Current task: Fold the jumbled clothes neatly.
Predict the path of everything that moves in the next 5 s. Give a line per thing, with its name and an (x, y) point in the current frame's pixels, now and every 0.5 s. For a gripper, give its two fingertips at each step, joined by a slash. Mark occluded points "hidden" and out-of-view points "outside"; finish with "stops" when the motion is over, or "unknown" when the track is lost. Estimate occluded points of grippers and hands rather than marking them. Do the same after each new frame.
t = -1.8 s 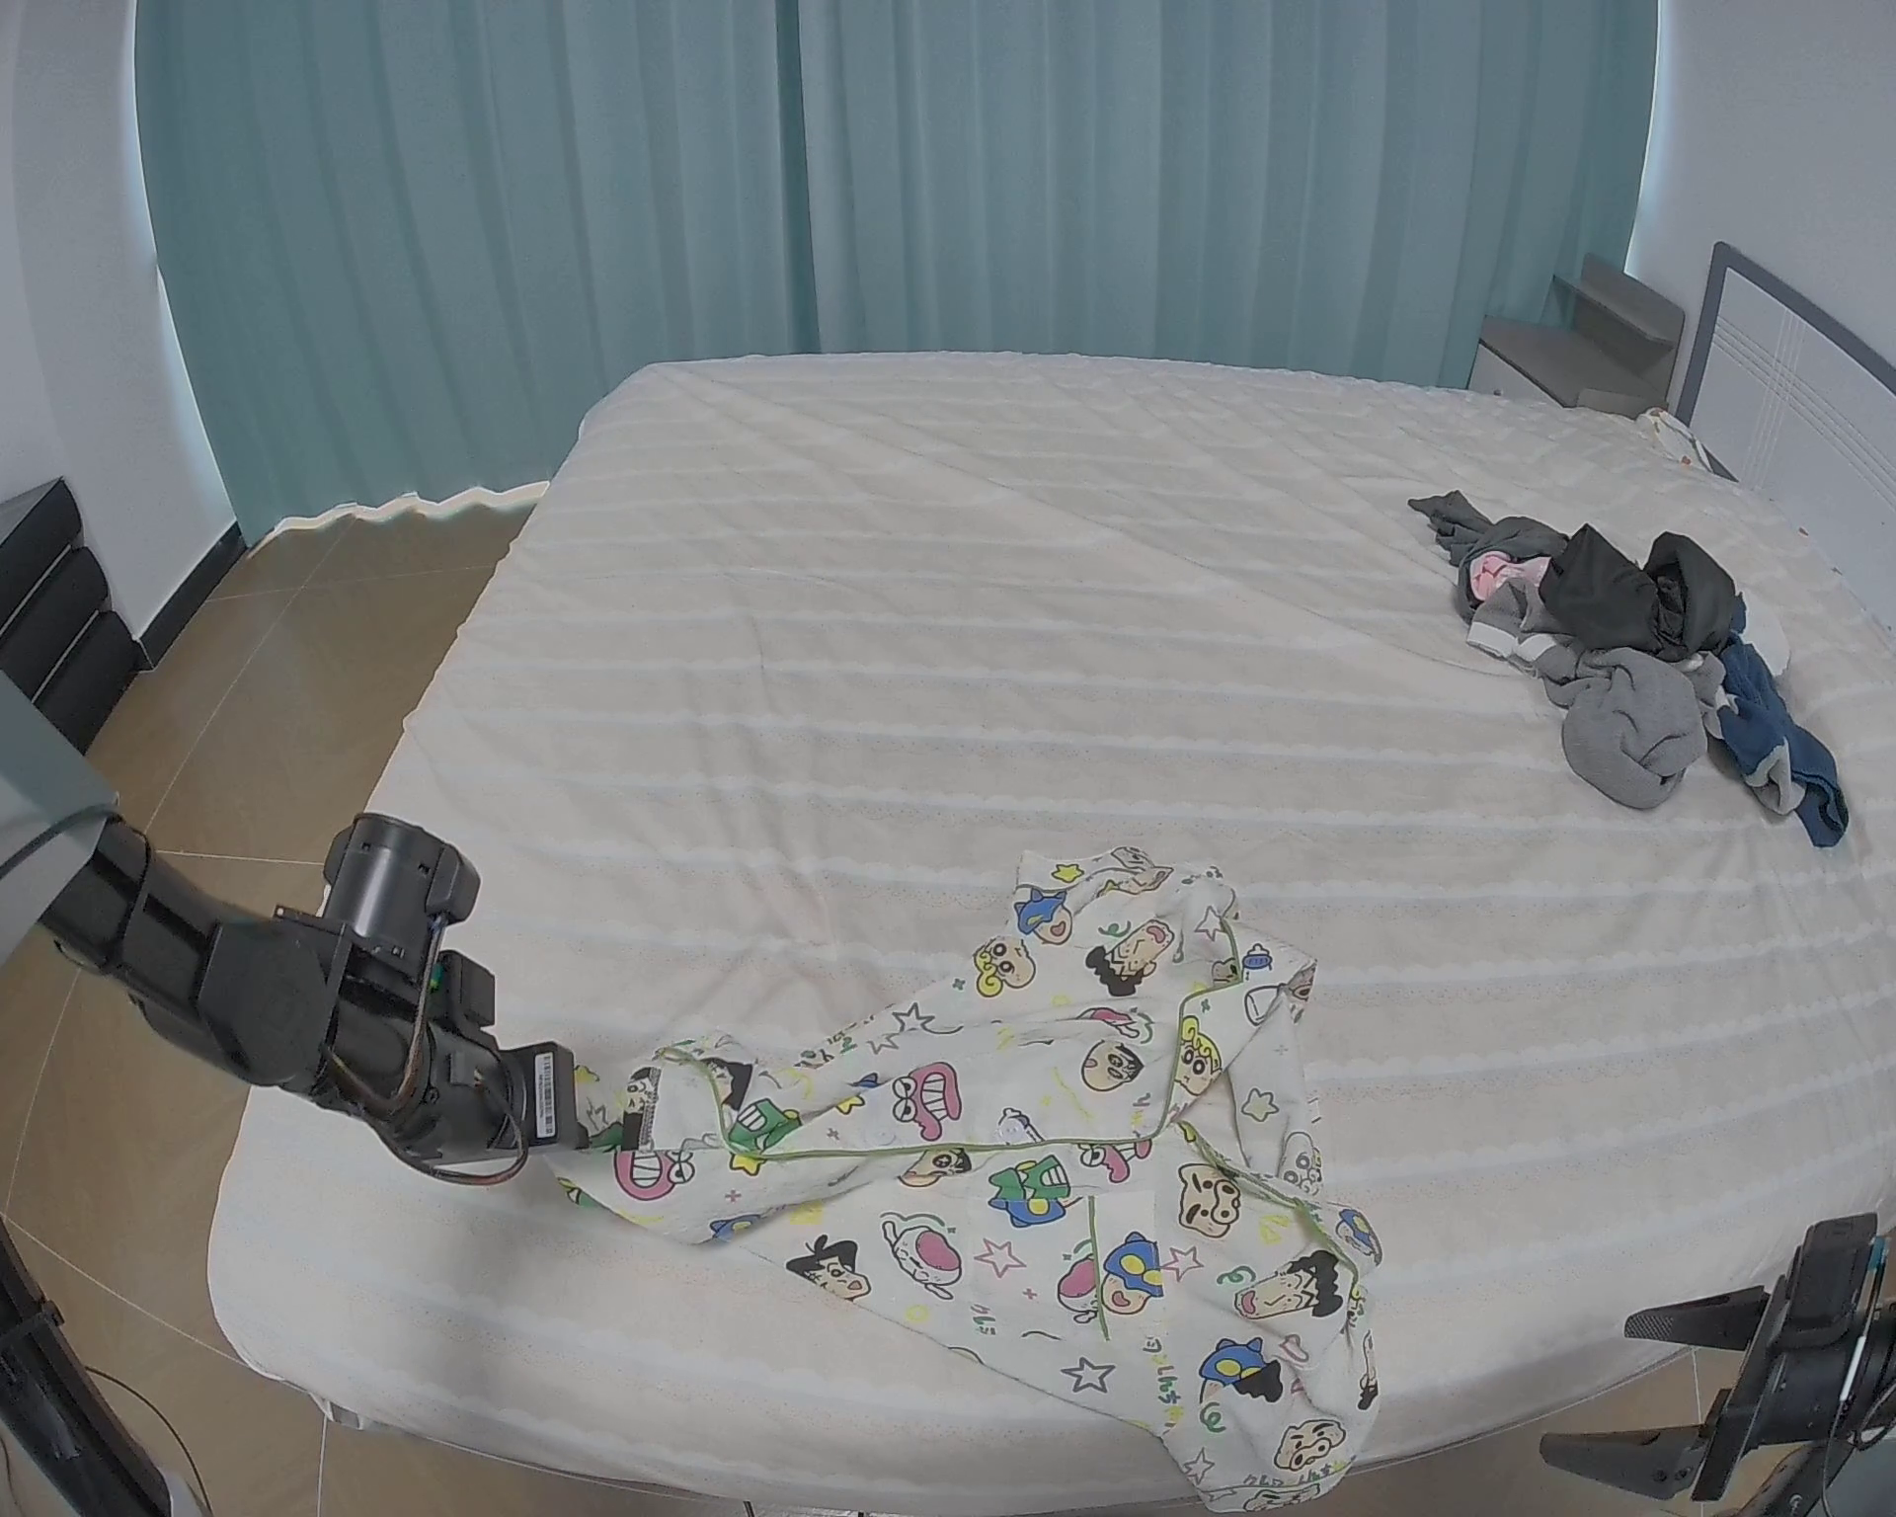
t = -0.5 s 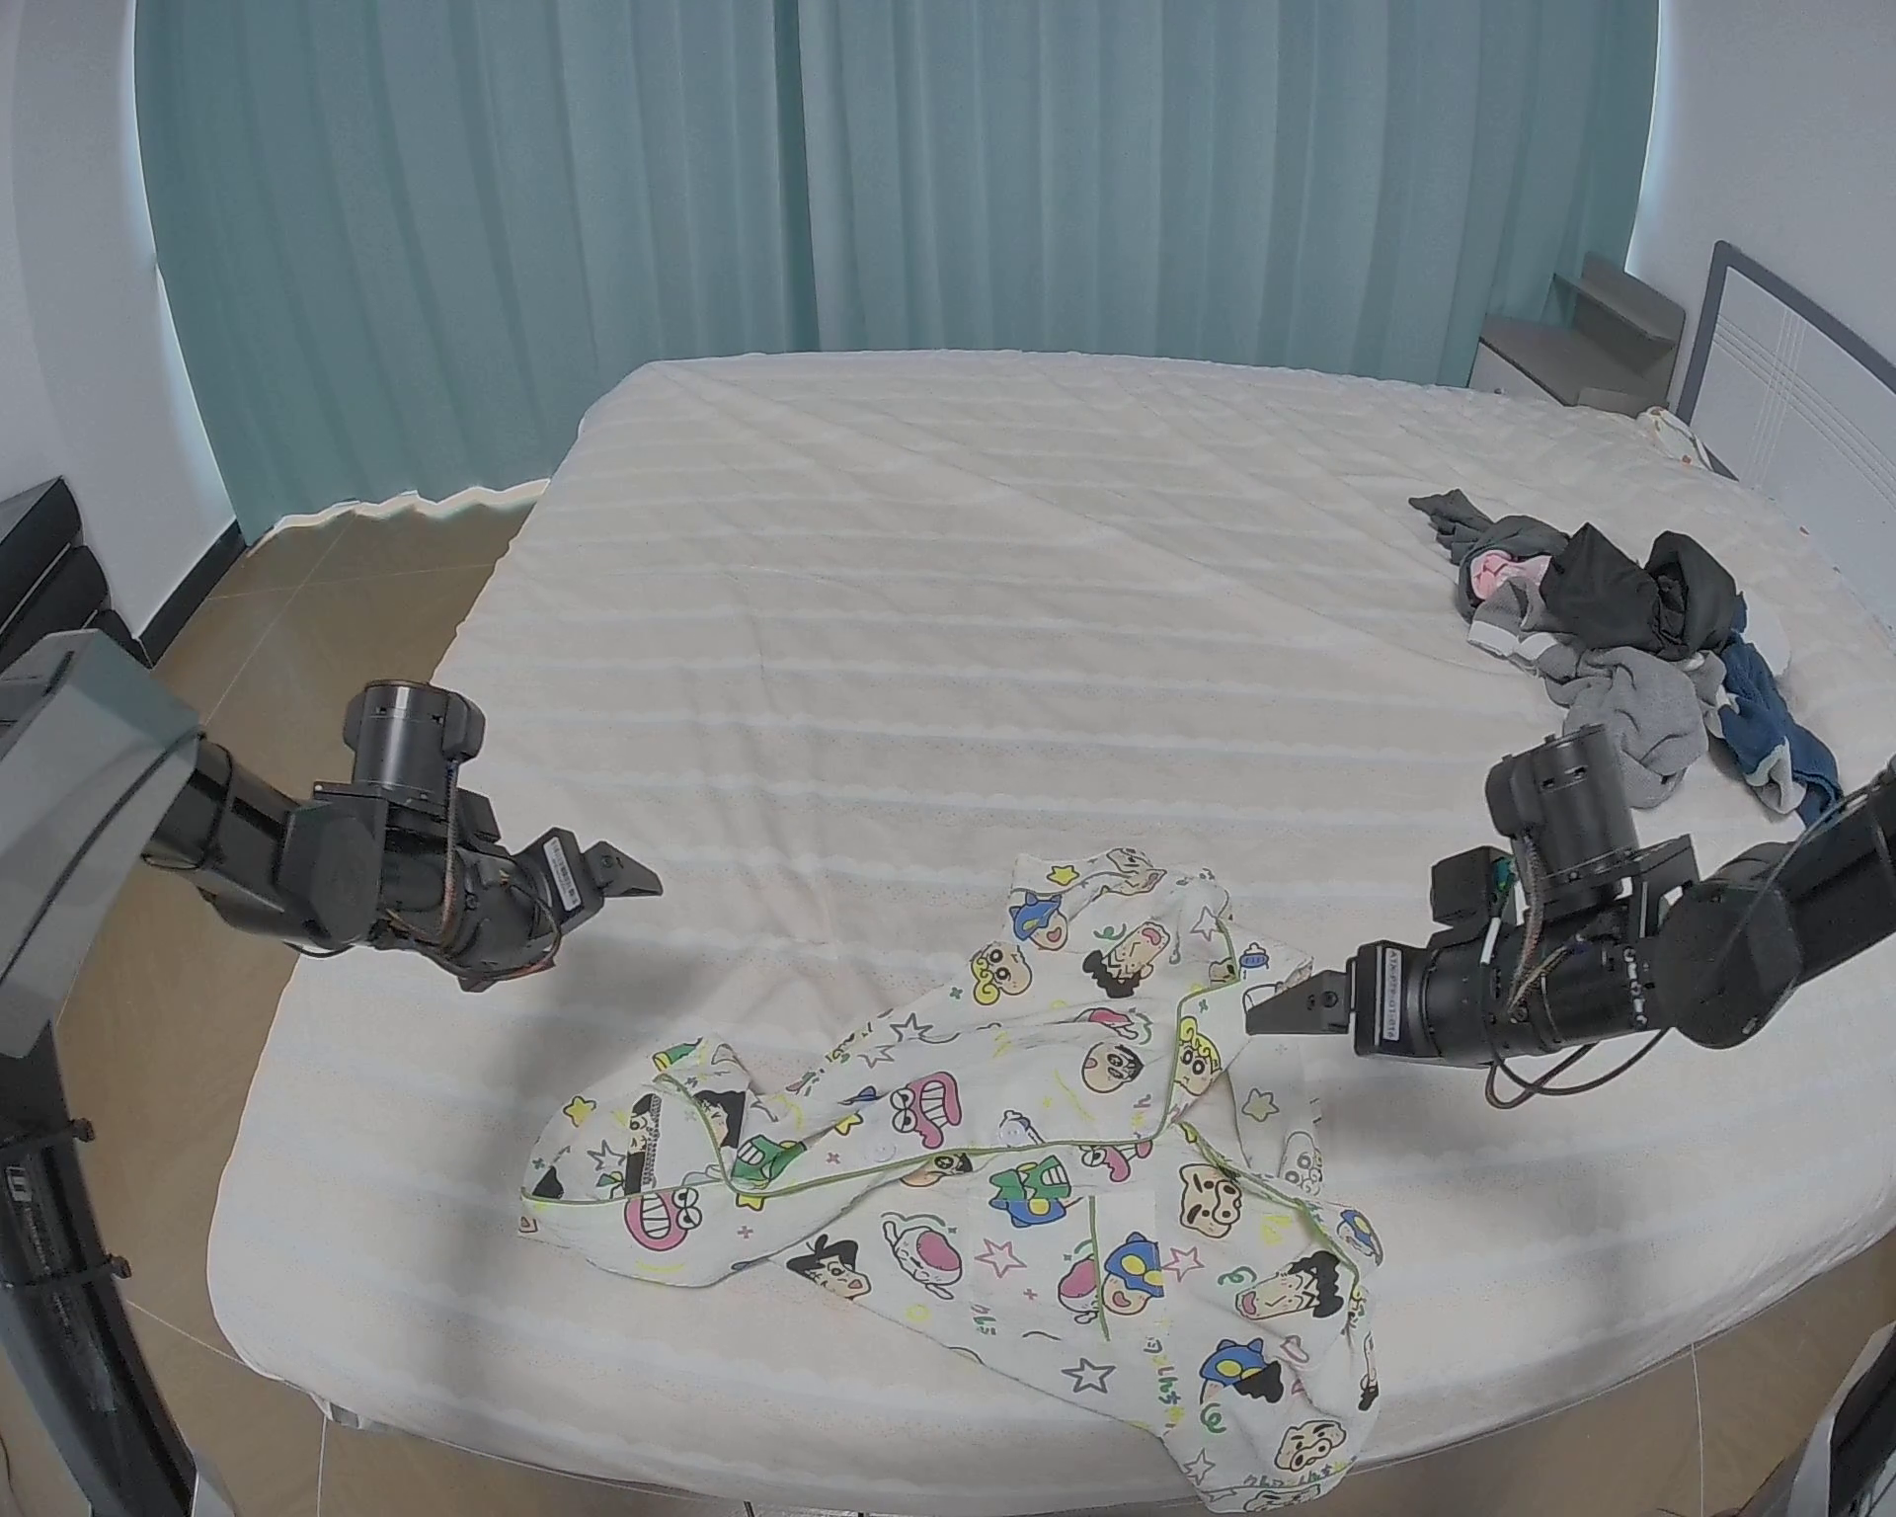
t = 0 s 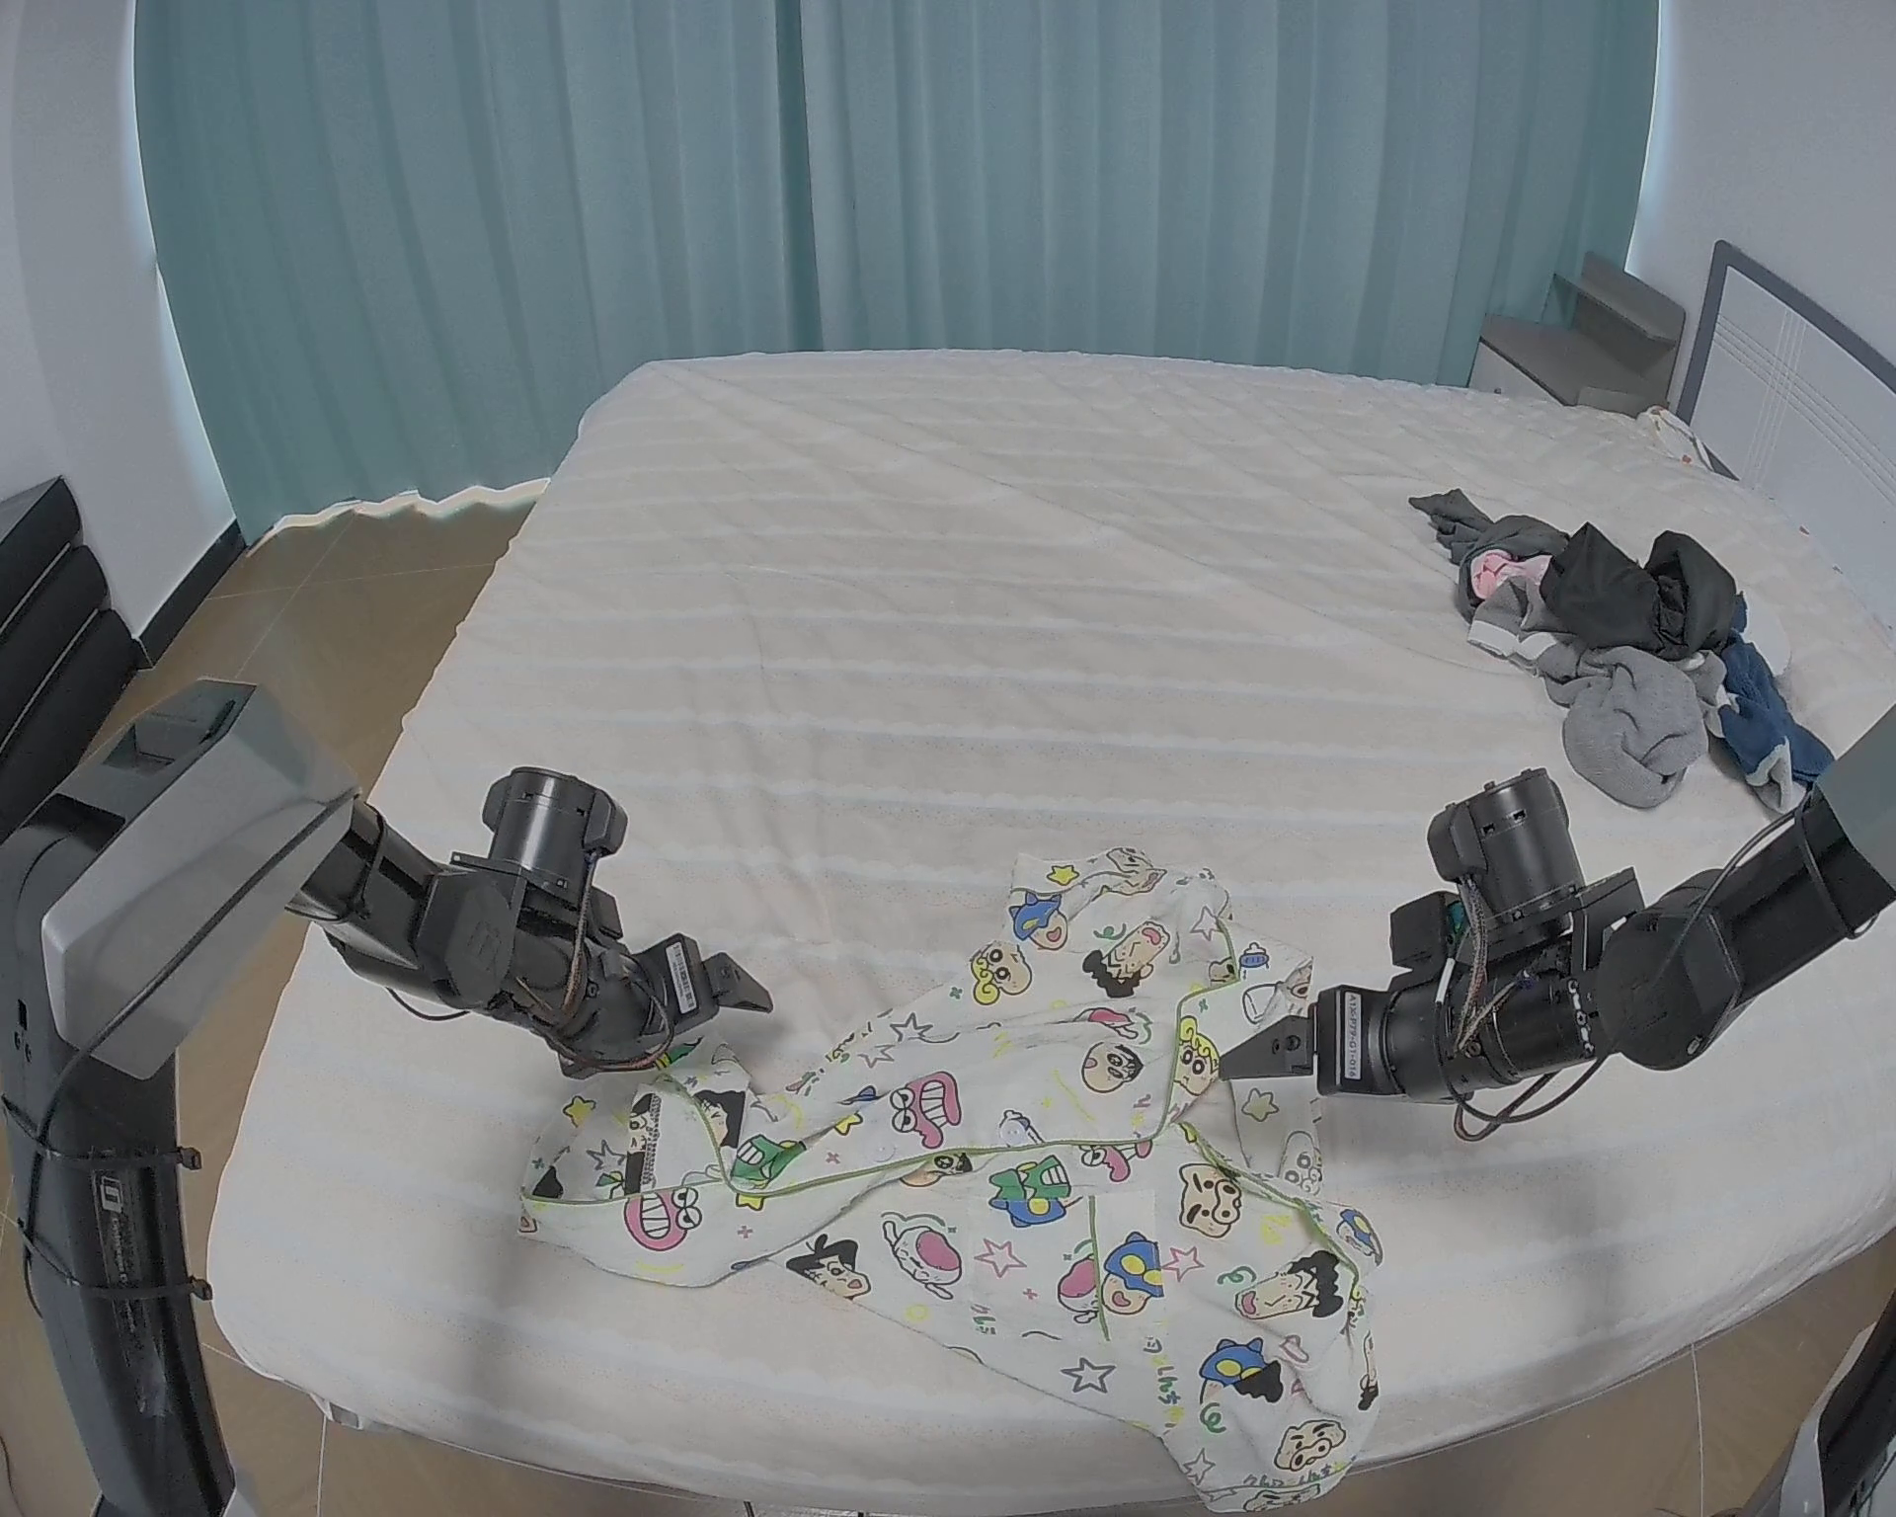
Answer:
white cartoon-print pajama shirt: (1049, 1159) (1049, 1159) (1027, 1138) (1006, 1118) stops
robot's left gripper: (644, 1052)/(754, 997) (722, 1102)/(728, 1100) (673, 971)/(678, 968) (605, 824)/(610, 822) (596, 841)/(643, 818) (507, 857)/(609, 805) (484, 889)/(587, 849) (487, 896)/(585, 860) (441, 1097)/(545, 1128) (458, 1078)/(566, 1104) (487, 1052)/(595, 1080)
robot's right gripper: (1221, 1049)/(1342, 1062) (1224, 1060)/(1347, 1072) (1224, 1044)/(1345, 1057) (1212, 1037)/(1333, 1049) (1207, 1046)/(1327, 1062) (1232, 1082)/(1352, 1094) (1239, 1106)/(1361, 1114) (1242, 1123)/(1362, 1128) (1246, 1137)/(1365, 1139) stops

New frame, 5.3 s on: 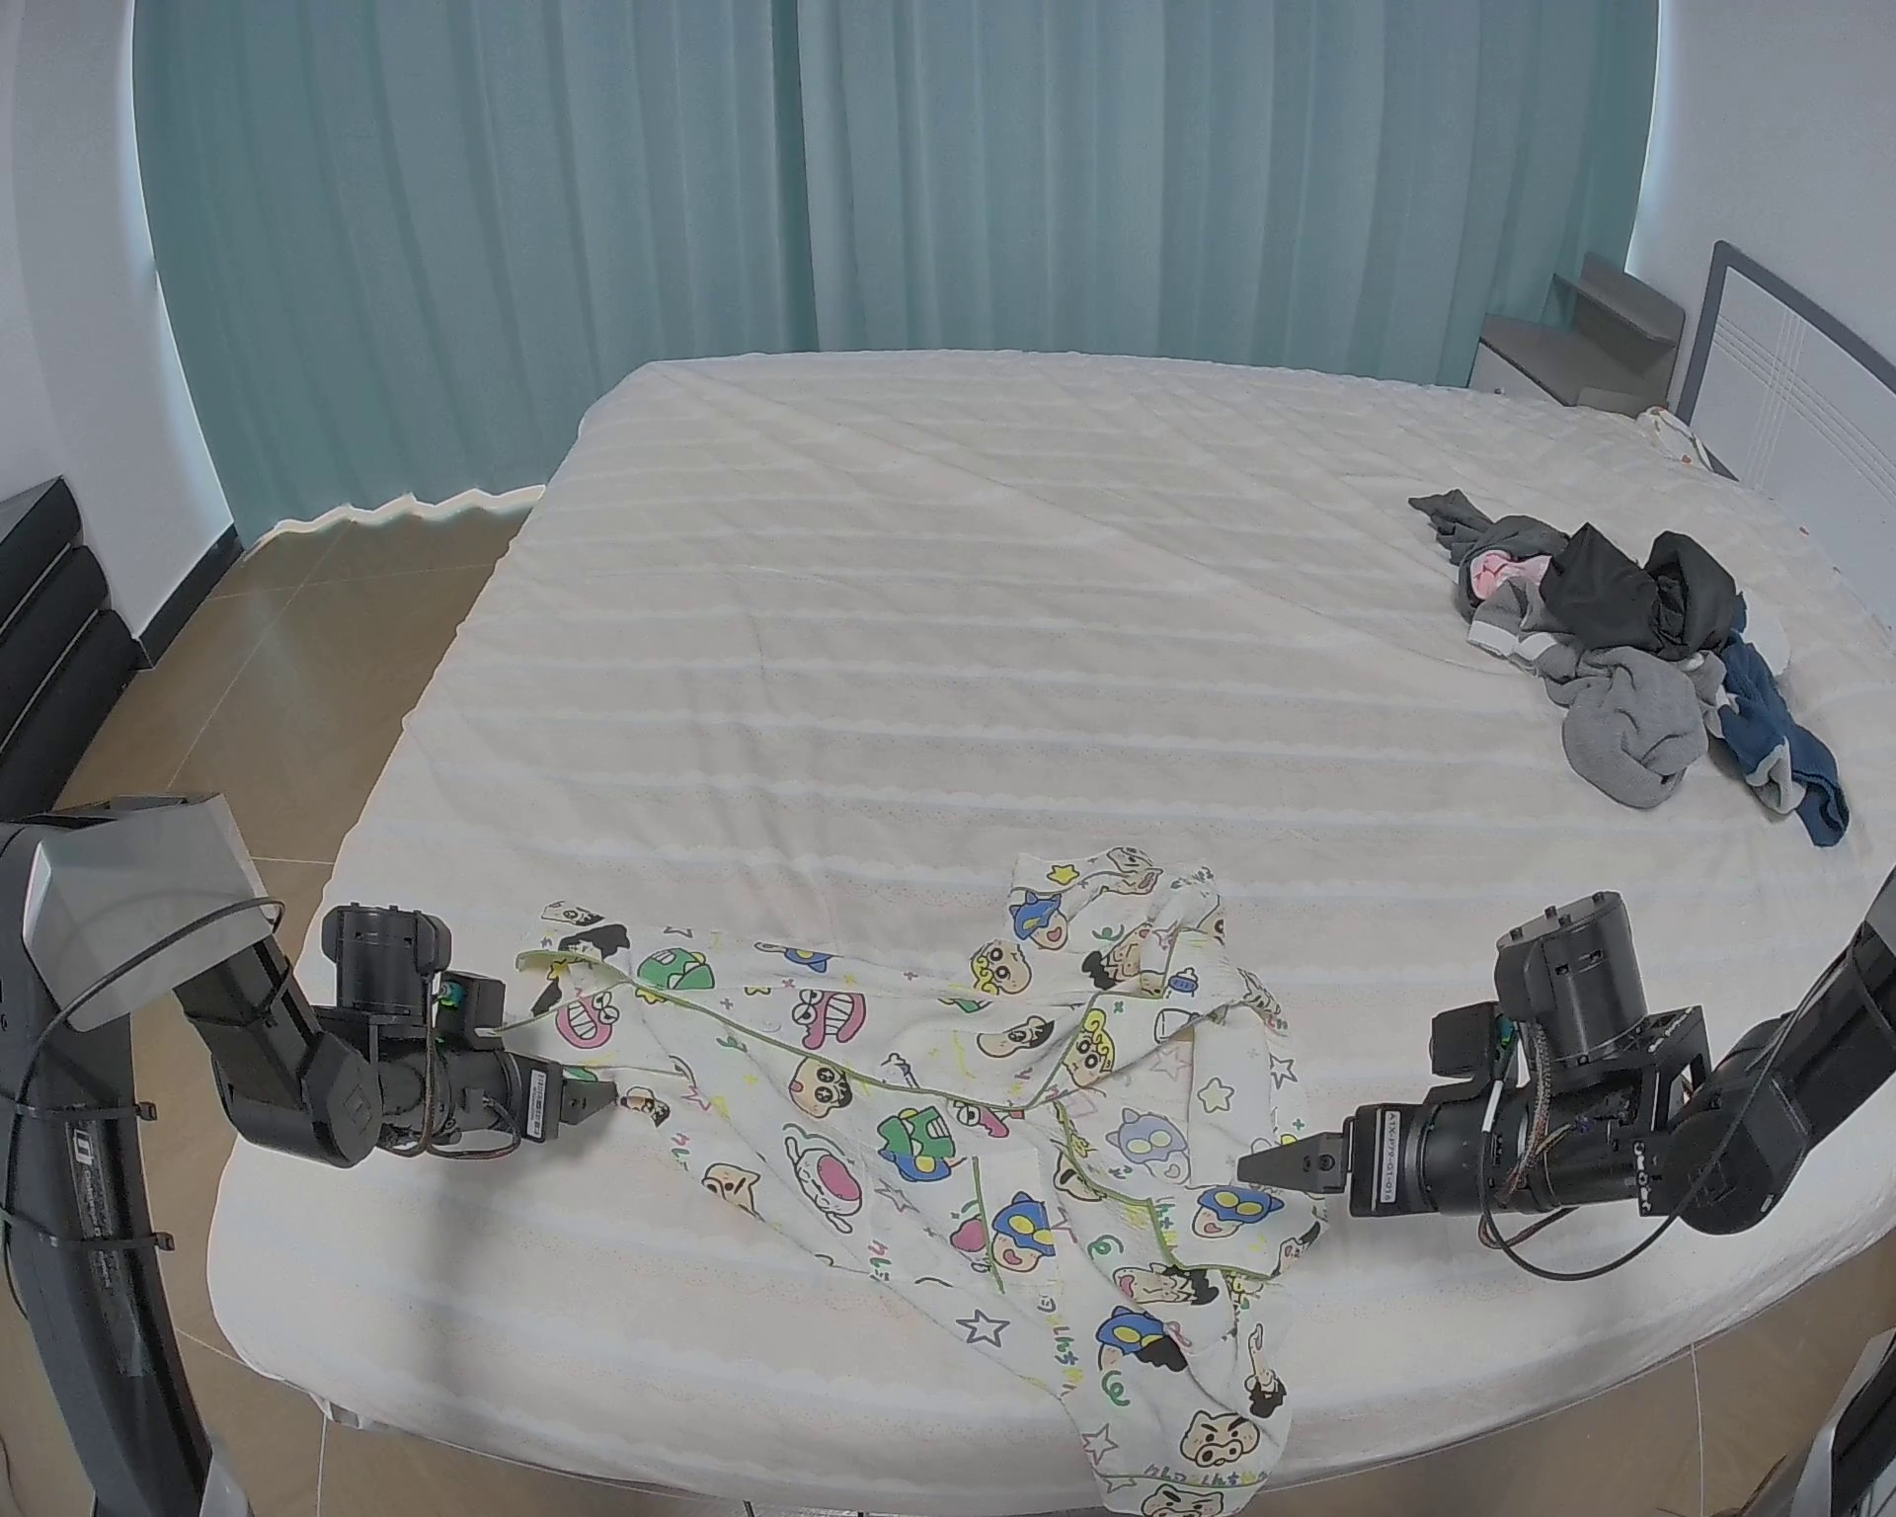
robot's left gripper: (505, 1057)/(602, 1083) (544, 1072)/(549, 1073) (509, 1074)/(514, 1075) (477, 1045)/(558, 1065) (482, 1053)/(593, 1083) (491, 1030)/(603, 1061) (502, 971)/(615, 998) (508, 876)/(625, 883) (480, 917)/(594, 912) (481, 1029)/(573, 972) (500, 1077)/(588, 1015)

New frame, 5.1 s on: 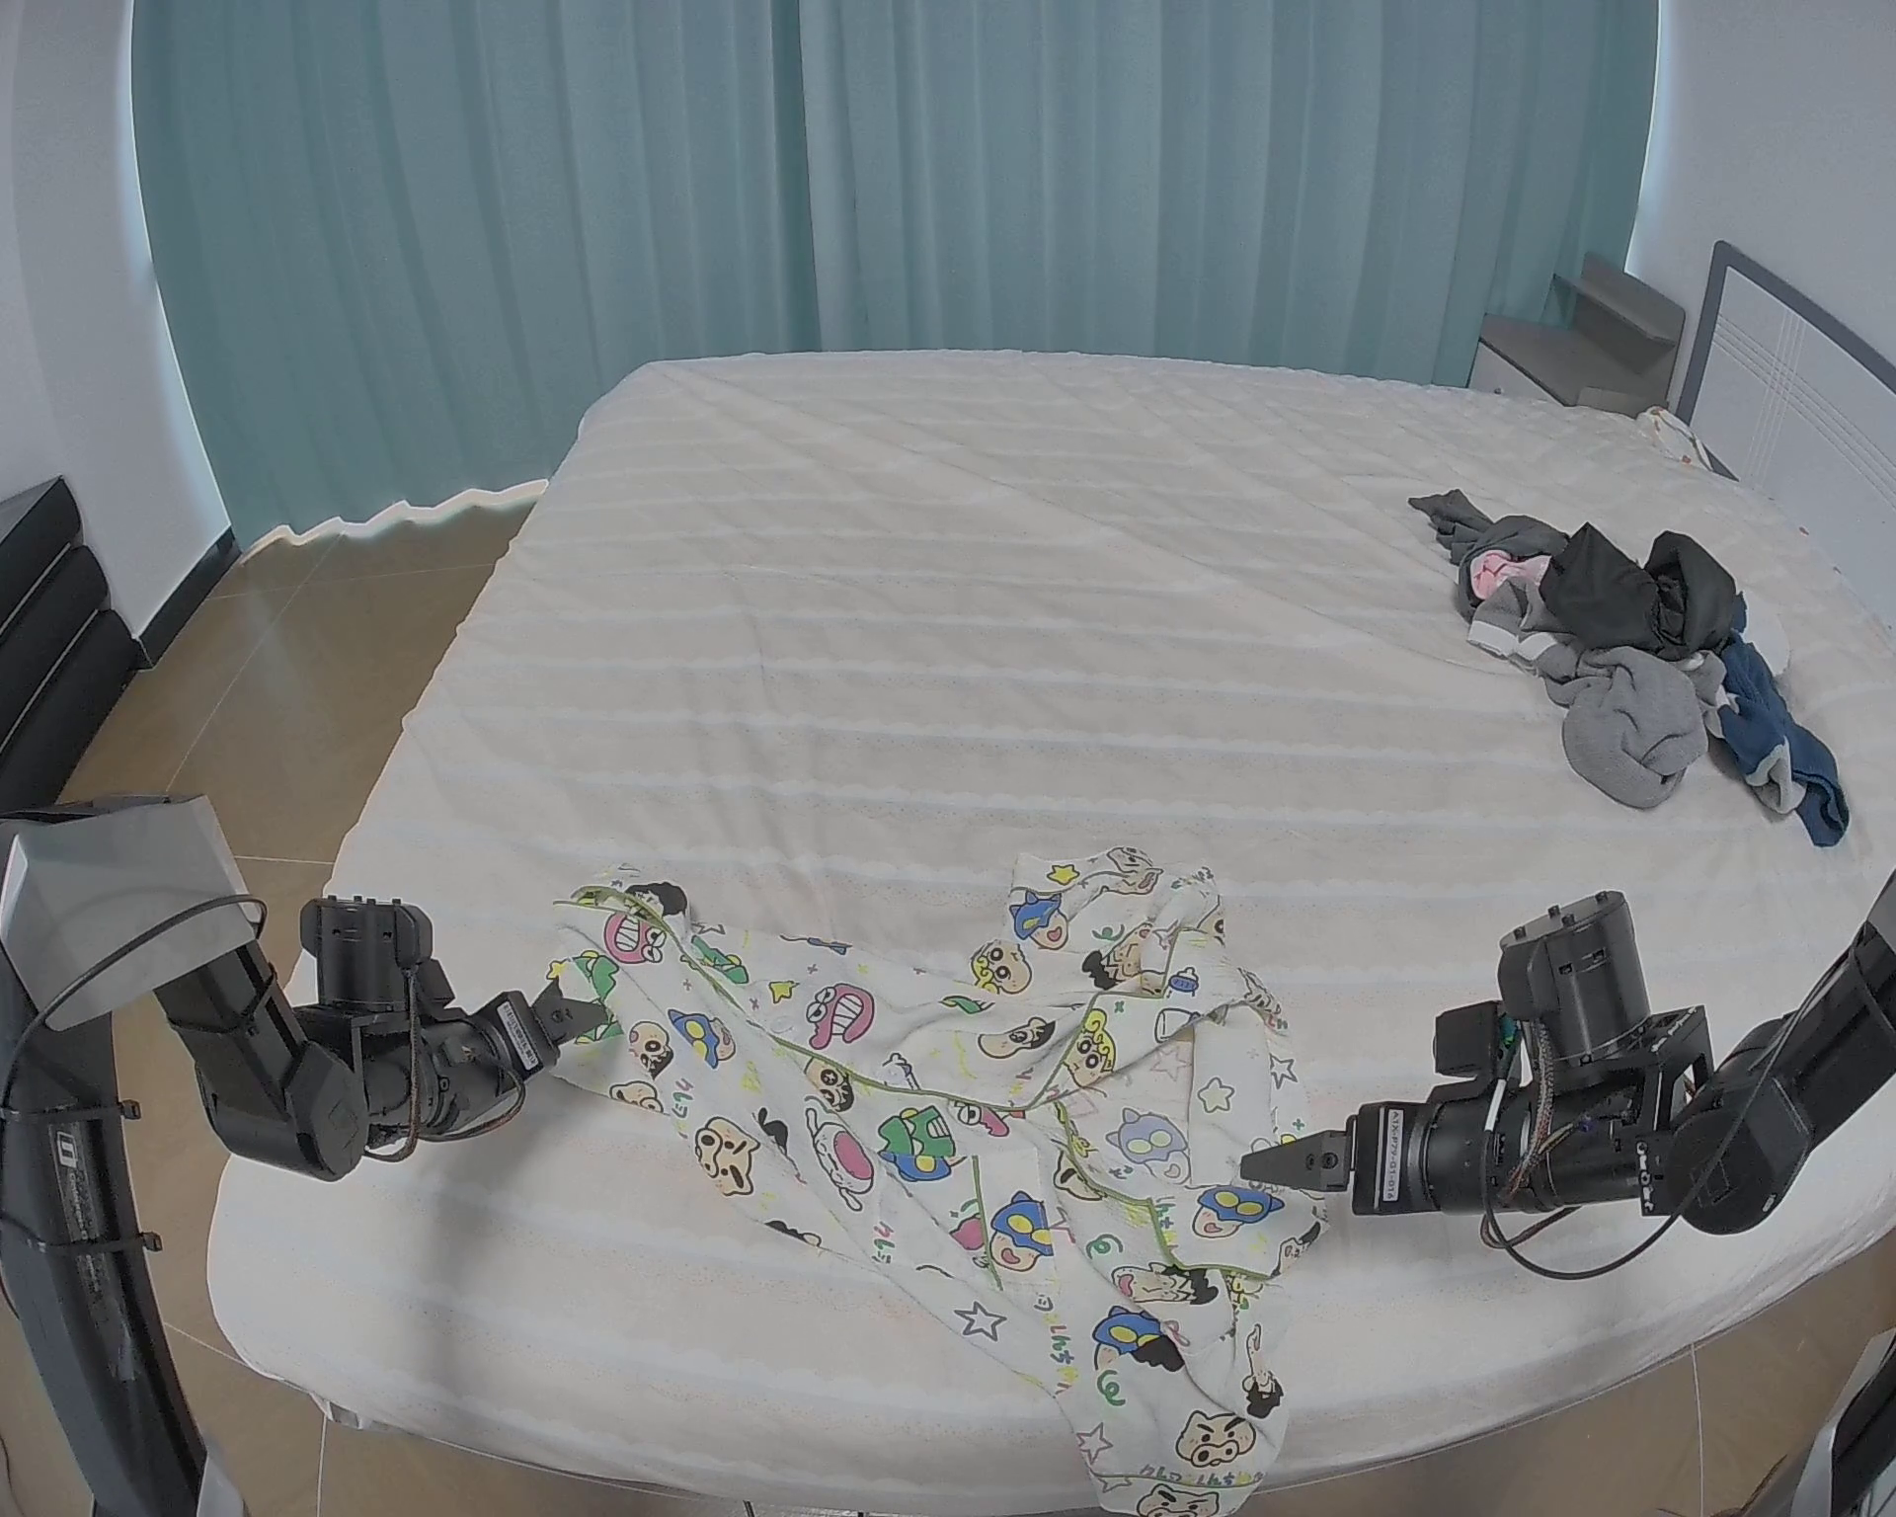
white cartoon-print pajama shirt: (990, 1117) (990, 1117) (988, 1117) (984, 1117) (984, 1117) (984, 1117) (984, 1117) (985, 1117) (996, 1114) (1038, 1094) (1101, 1061)
robot's left gripper: (504, 1071)/(591, 1010) (519, 1046)/(597, 989) (553, 1046)/(558, 1042) (487, 1077)/(492, 1074) (467, 1079)/(472, 1076) (484, 1094)/(489, 1091) (521, 1128)/(525, 1124) (526, 1153)/(530, 1149) (534, 1184)/(537, 1180) stops
robot's right gripper: (1243, 1146)/(1362, 1148) (1244, 1146)/(1363, 1148) (1245, 1148)/(1363, 1150) (1249, 1177)/(1368, 1176) (1236, 1275)/(1358, 1262) (1200, 1206)/(1318, 1209) (1229, 1059)/(1340, 1079) (1196, 1081)/(1301, 1097) (1270, 1048)/(1276, 1050) (1401, 954)/(1406, 956) (1470, 890)/(1477, 893)

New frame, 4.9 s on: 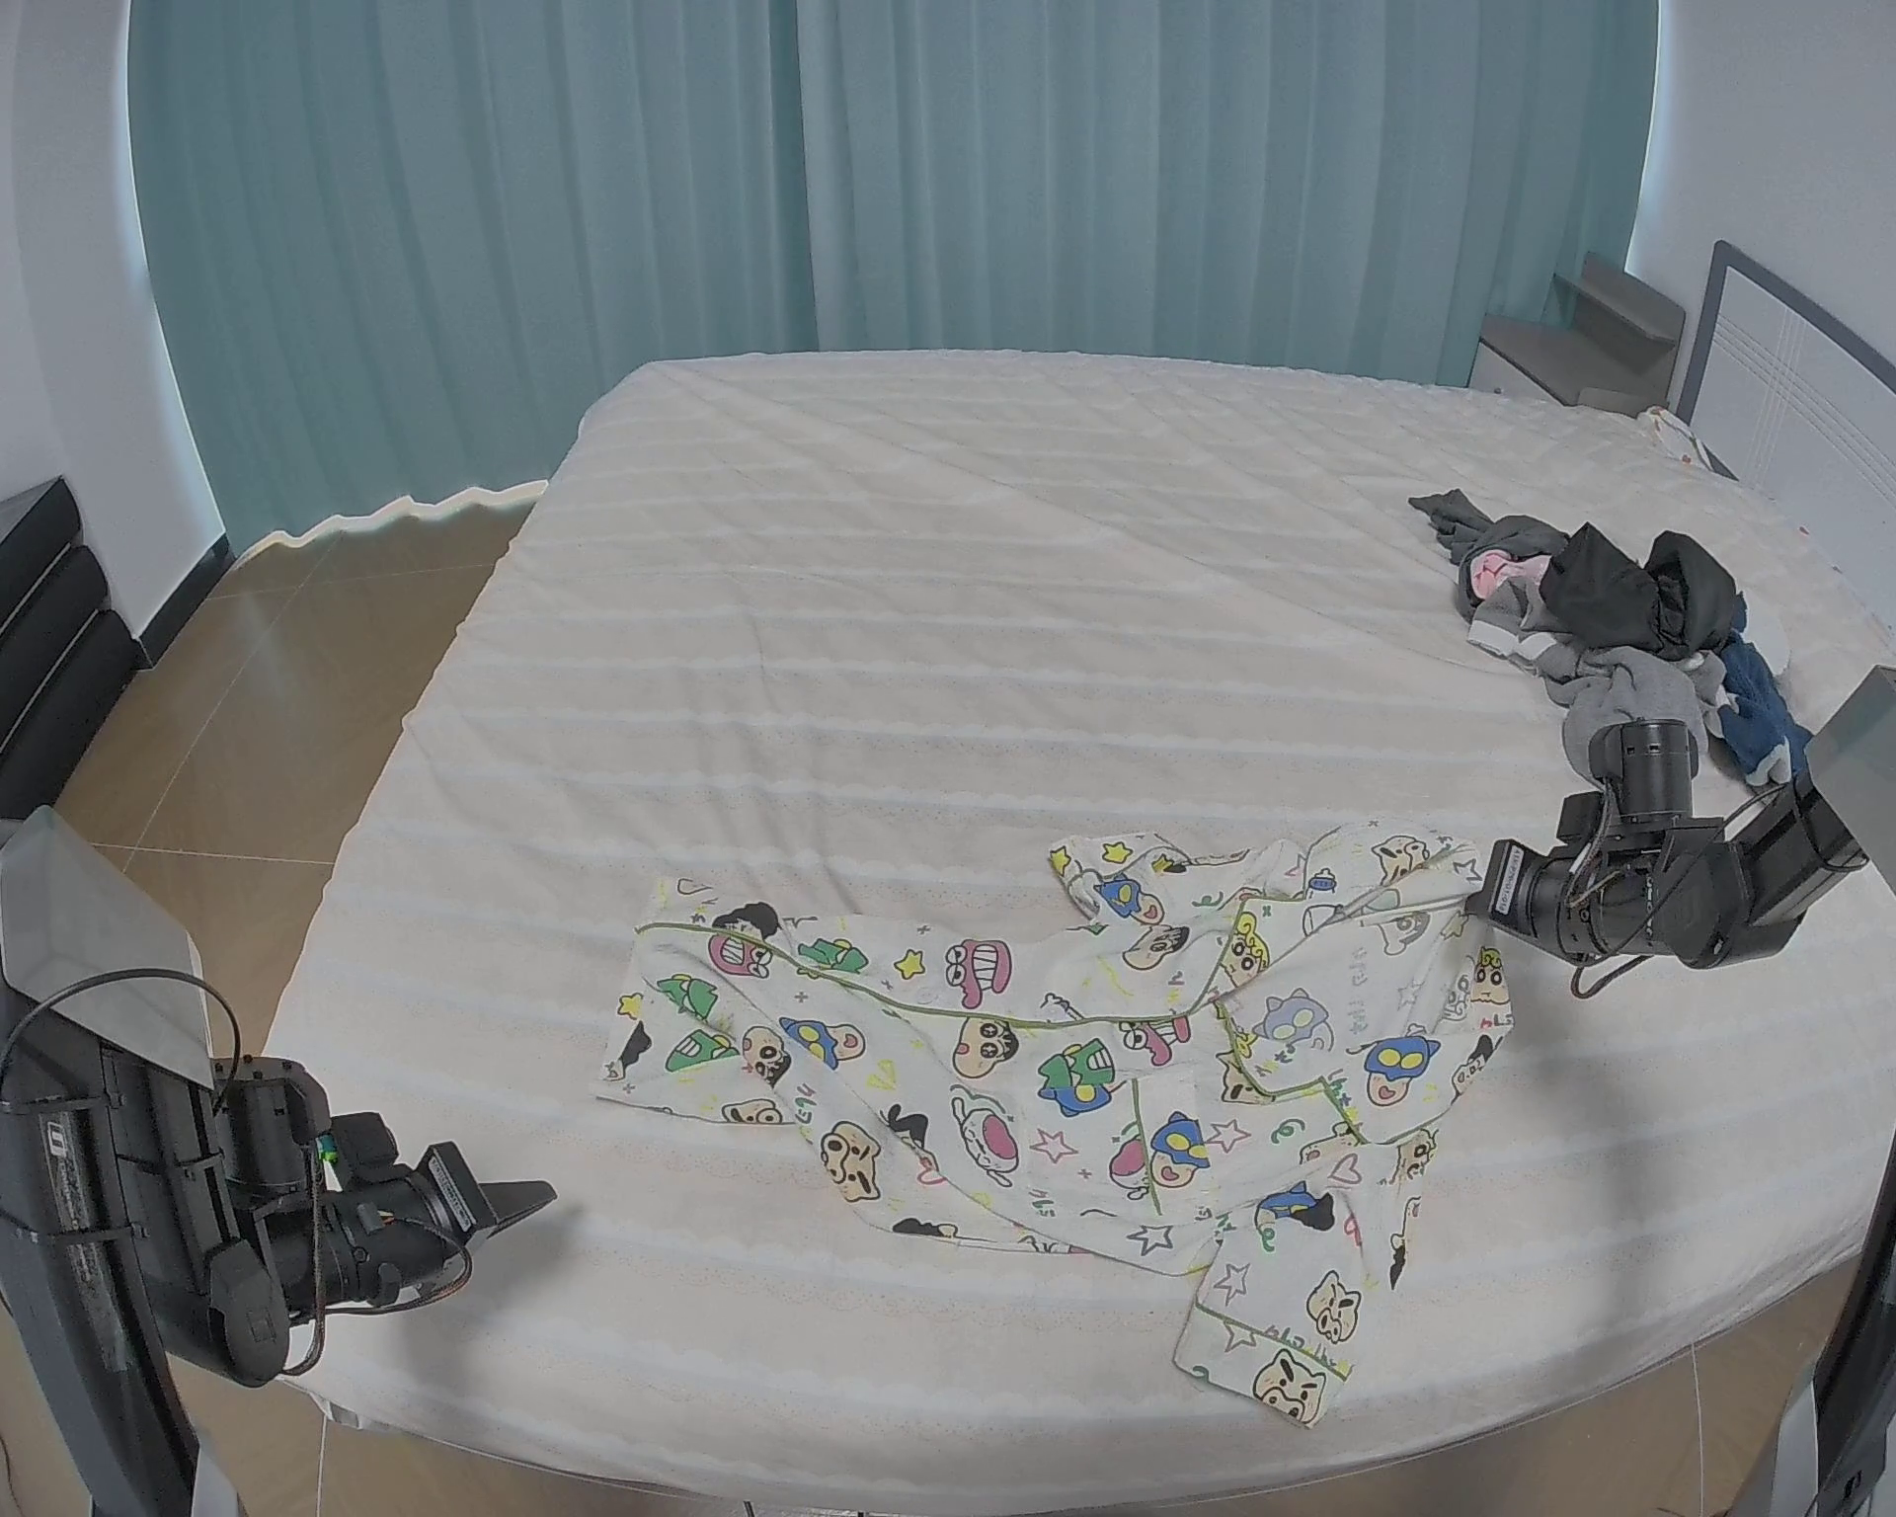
white cartoon-print pajama shirt: (1102, 1061) (1097, 1064) (1093, 1067) (1093, 1067) (1093, 1067) (1091, 1070) (1084, 1077) (1078, 1084) (1072, 1089) (1064, 1089) (1053, 1087)
robot's left gripper: (538, 1192)/(541, 1188) (608, 1111)/(612, 1106) (609, 1131)/(666, 1075) (597, 1112)/(676, 1036) (648, 1052)/(653, 1047) (600, 1081)/(606, 1077) (519, 1046)/(524, 1042) (509, 1034)/(514, 1030) (513, 1056)/(518, 1052) (534, 1080)/(539, 1077) (528, 1199)/(534, 1199)
robot's right gripper: (1471, 888)/(1476, 891) (1410, 908)/(1504, 946) (1381, 956)/(1483, 985) (1365, 998)/(1472, 1022) (1378, 1036)/(1485, 1053) (1384, 1139)/(1492, 1143) (1335, 1328)/(1452, 1297) (1239, 1396)/(1360, 1344) (1262, 1399)/(1295, 1384) (1298, 1317)/(1304, 1314) (1365, 1189)/(1371, 1187)

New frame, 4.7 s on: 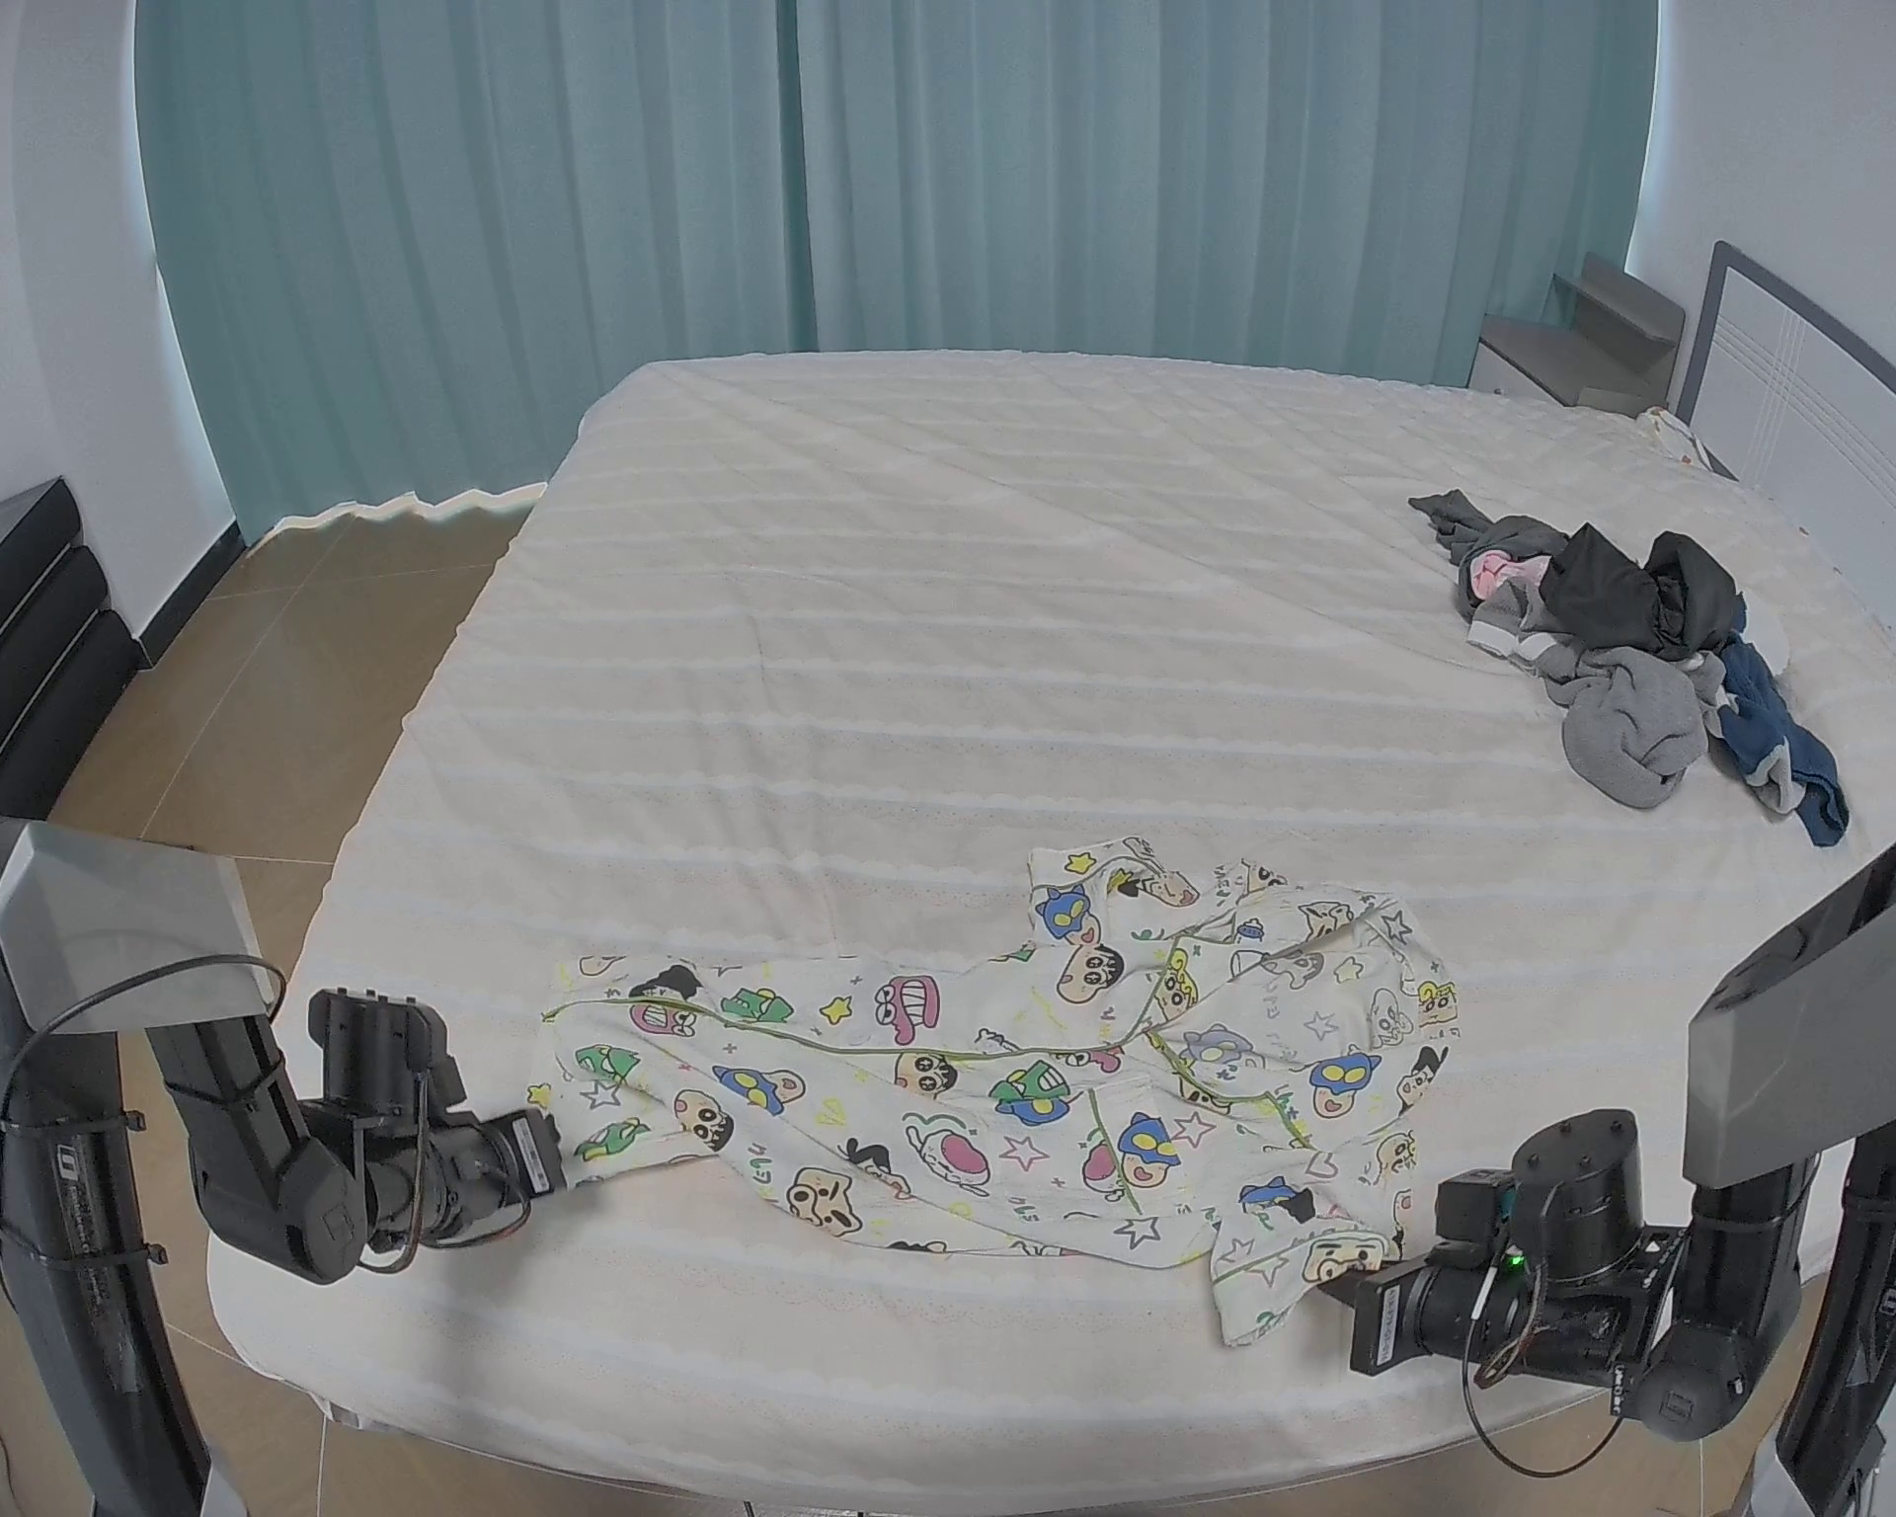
white cartoon-print pajama shirt: (1061, 1087) (1048, 1086) (1036, 1085) (1031, 1084) (1031, 1084) (1031, 1084) (1031, 1084) (1028, 1084) (975, 1046) (942, 998) (935, 944)
robot's left gripper: (543, 1153)/(548, 1151) (501, 1151)/(506, 1150) (447, 1156)/(535, 1143) (415, 1045)/(503, 1009) (468, 1044)/(563, 1031) (519, 1045)/(615, 1034) (548, 1042)/(645, 1031) (599, 994)/(606, 994) (562, 830)/(568, 829) (548, 746)/(554, 744) (556, 721)/(562, 719)
robot's right gripper: (1323, 1258)/(1329, 1256) (1383, 1163)/(1388, 1161) (1401, 1137)/(1406, 1136) (1408, 1132)/(1413, 1131) (1410, 1129)/(1415, 1128) (1409, 1129)/(1414, 1129) (1408, 1132)/(1413, 1131) (1407, 1132)/(1412, 1132) (1410, 1128)/(1415, 1127) (1453, 1016)/(1457, 1017) (1503, 873)/(1507, 875)

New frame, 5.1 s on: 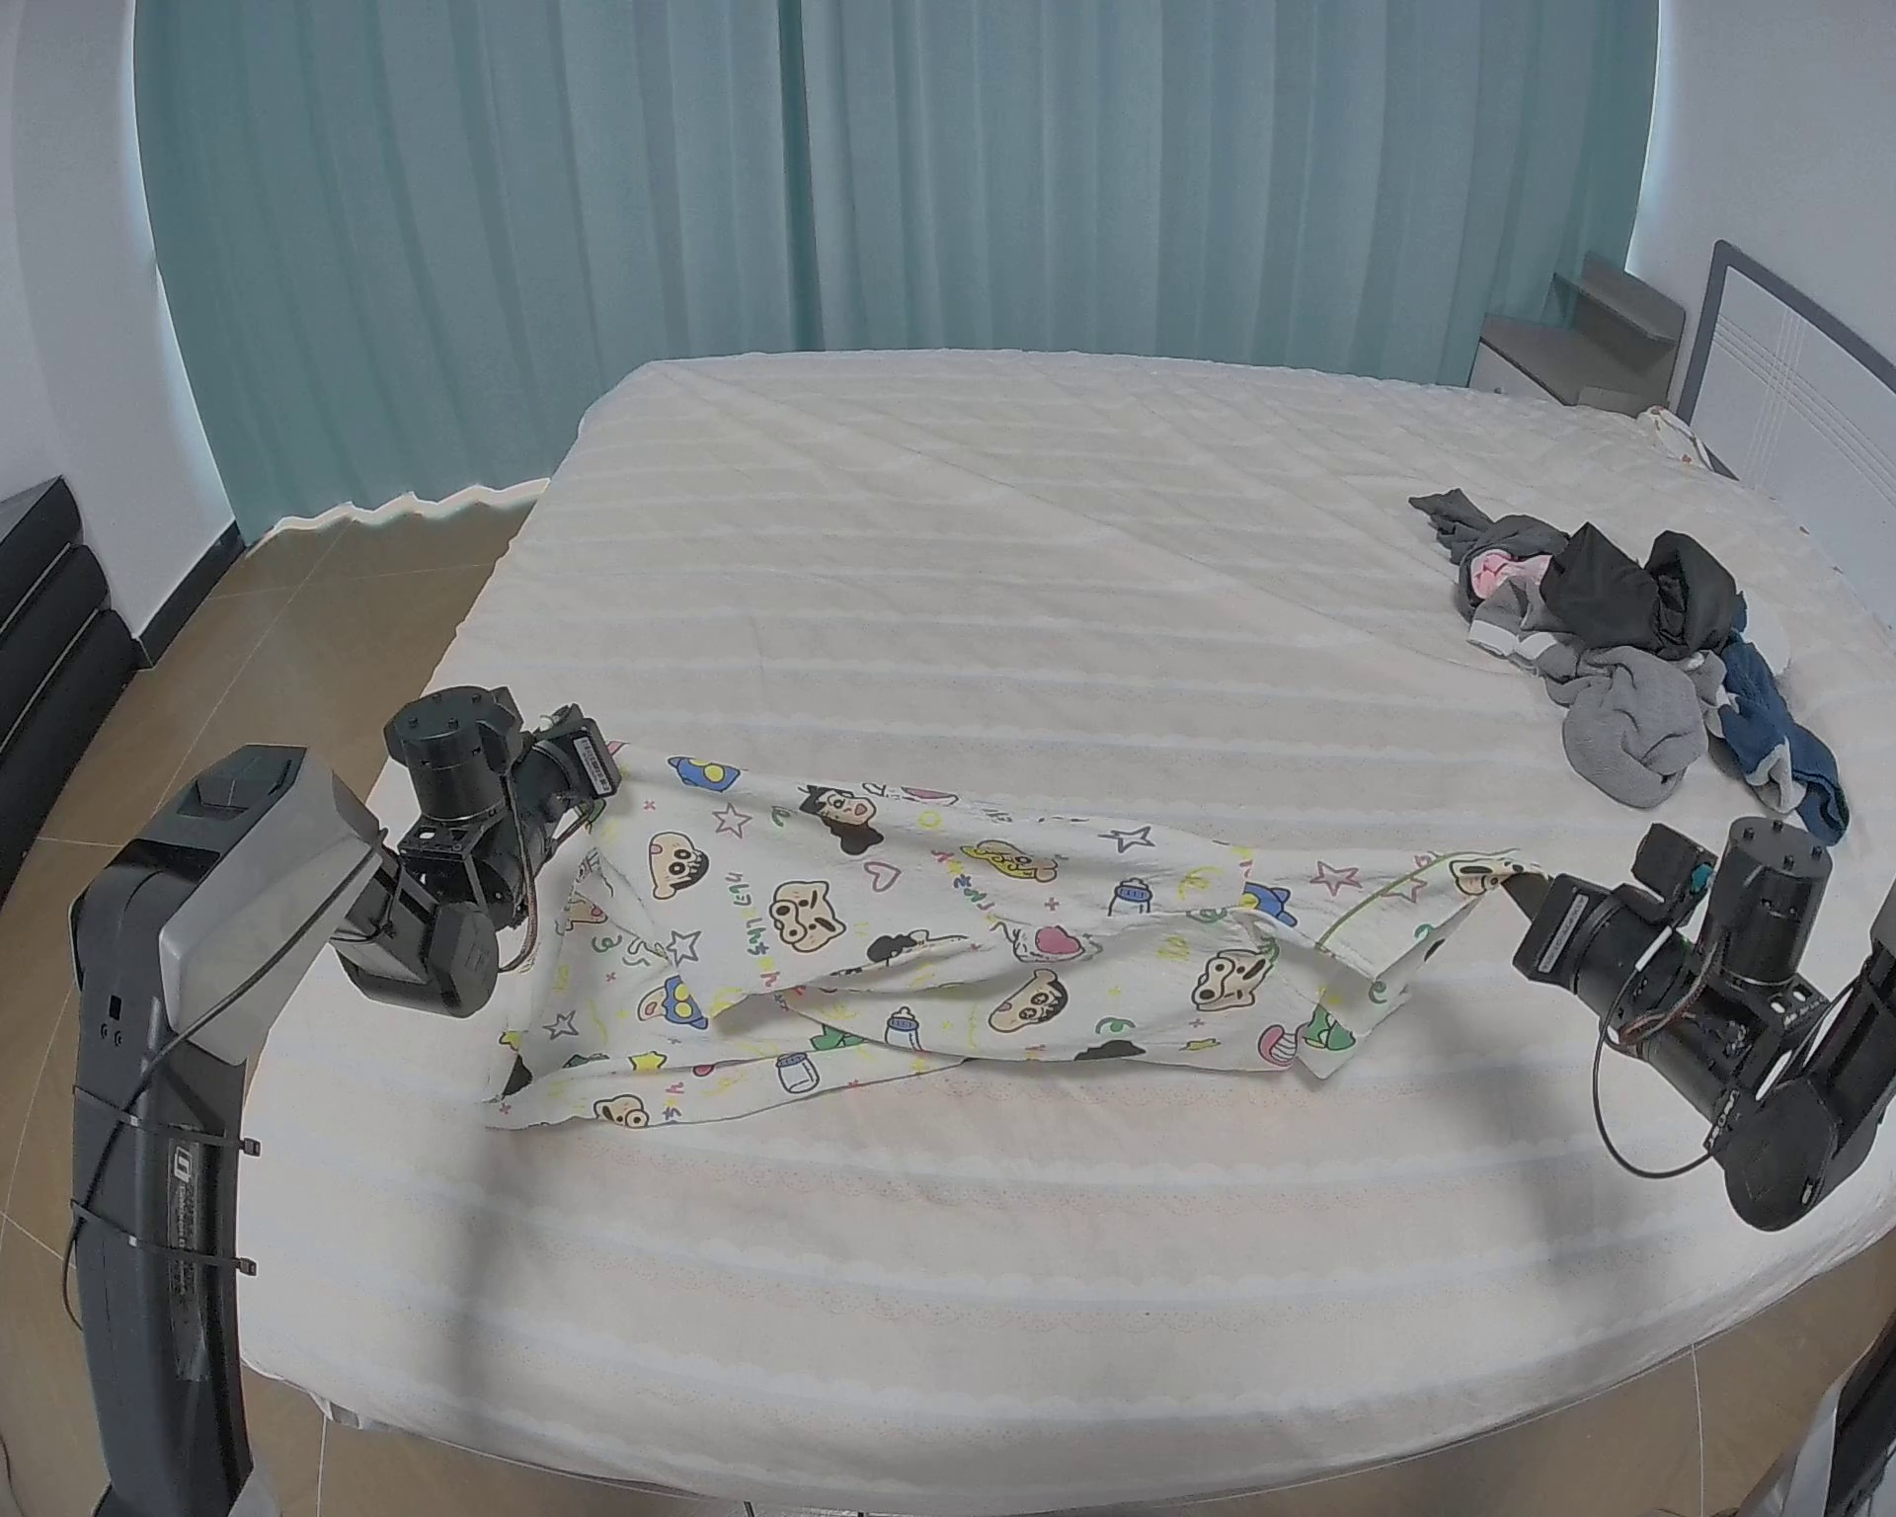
white cartoon-print pajama shirt: (933, 933) (954, 901) (978, 904) (971, 979) (973, 1050) (999, 1070) stops
robot's left gripper: (554, 711)/(559, 709) (551, 689)/(556, 687) (544, 722)/(549, 719) (488, 847)/(493, 842) (462, 981)/(468, 978) (527, 1037)/(533, 1034) (527, 1003)/(607, 955) (504, 1078)/(601, 1046) (446, 1069)/(535, 1057) (513, 1236)/(630, 1286) (610, 1277)/(742, 1325)
robot's right gripper: (1510, 850)/(1514, 852) (1541, 721)/(1545, 724) (1556, 693)/(1560, 696) (1574, 763)/(1578, 766) (1567, 873)/(1570, 874) (1544, 937)/(1548, 938) (1545, 899)/(1549, 901) stops

